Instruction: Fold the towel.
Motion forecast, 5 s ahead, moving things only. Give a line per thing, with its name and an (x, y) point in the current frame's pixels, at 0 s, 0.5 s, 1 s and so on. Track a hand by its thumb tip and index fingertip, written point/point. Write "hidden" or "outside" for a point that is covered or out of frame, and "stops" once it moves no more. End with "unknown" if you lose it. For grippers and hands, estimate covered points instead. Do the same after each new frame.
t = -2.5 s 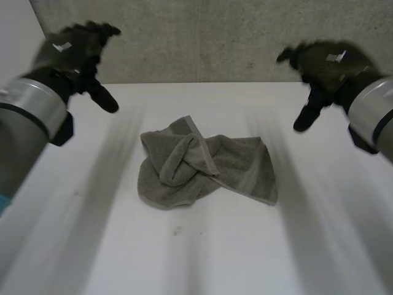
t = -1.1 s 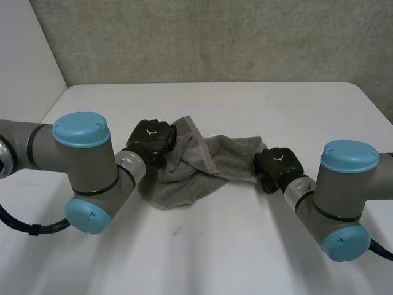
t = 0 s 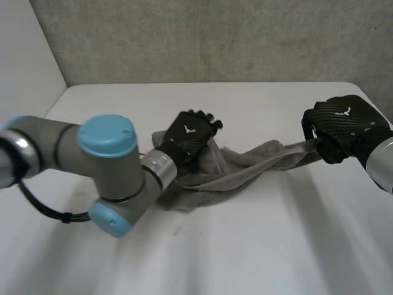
gray towel: (220, 170) (205, 157) (190, 171) (190, 172) (191, 171) (190, 170) (183, 167) (186, 114) (201, 153) (201, 161) (199, 158)
left robot hand: (196, 168)/(220, 125) (135, 96)/(139, 83) (101, 161)/(96, 112) (123, 190)/(135, 147) (120, 190)/(132, 169) (108, 172)/(120, 150) (91, 137)/(99, 123) (93, 57)/(101, 43) (115, 170)/(124, 153) (117, 172)/(127, 155) (114, 150)/(124, 134)
right robot hand: (322, 149)/(309, 140) (319, 127)/(308, 116) (307, 137)/(297, 126) (307, 144)/(297, 133) (306, 148)/(295, 136) (311, 150)/(300, 139) (324, 149)/(309, 141) (317, 66)/(307, 57) (300, 172)/(289, 164) (267, 201)/(251, 166) (253, 199)/(237, 152)

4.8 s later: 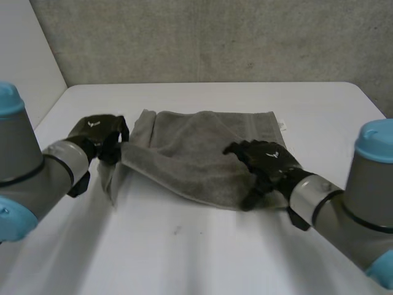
gray towel: (199, 161) (199, 152) (199, 147) (198, 157) (211, 191) (203, 88) (203, 117) (207, 160) (207, 158) (207, 158) (209, 152)
left robot hand: (115, 157)/(126, 140) (113, 141)/(121, 126) (111, 135)/(117, 122) (106, 179)/(115, 165) (114, 227)/(125, 210) (100, 100)/(109, 83) (109, 134)/(118, 116) (115, 206)/(129, 167) (100, 216)/(115, 164) (96, 196)/(106, 172) (78, 168)/(87, 153)
right robot hand: (246, 206)/(225, 151) (264, 188)/(255, 153) (283, 168)/(282, 152) (316, 146)/(306, 139) (330, 201)/(316, 193) (340, 86)/(329, 72) (319, 129)/(310, 117) (314, 182)/(305, 172) (324, 177)/(315, 168) (327, 175)/(319, 167) (347, 154)/(335, 146)

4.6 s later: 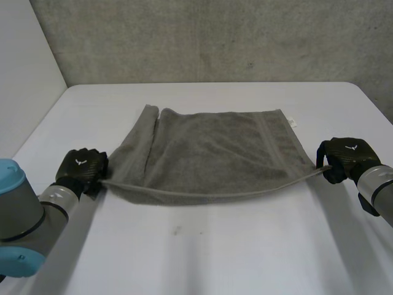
gray towel: (208, 158) (209, 150) (209, 168) (209, 175) (210, 171) (210, 171) (212, 173) (215, 177) (214, 179) (211, 180) (200, 183)
left robot hand: (96, 191)/(105, 175) (74, 162)/(82, 147) (86, 168)/(100, 147) (102, 162)/(118, 139) (107, 158)/(125, 117) (108, 175)/(122, 118) (111, 185)/(121, 125) (111, 187)/(122, 127) (111, 189)/(123, 129) (113, 192)/(126, 132) (114, 192)/(126, 132)
right robot hand: (328, 175)/(319, 167) (351, 149)/(339, 141) (341, 155)/(329, 142) (327, 151)/(316, 130) (327, 147)/(313, 106) (330, 181)/(312, 141) (290, 200)/(271, 169) (226, 195)/(207, 167) (172, 209)/(145, 181) (274, 208)/(259, 170) (228, 153)/(211, 130)

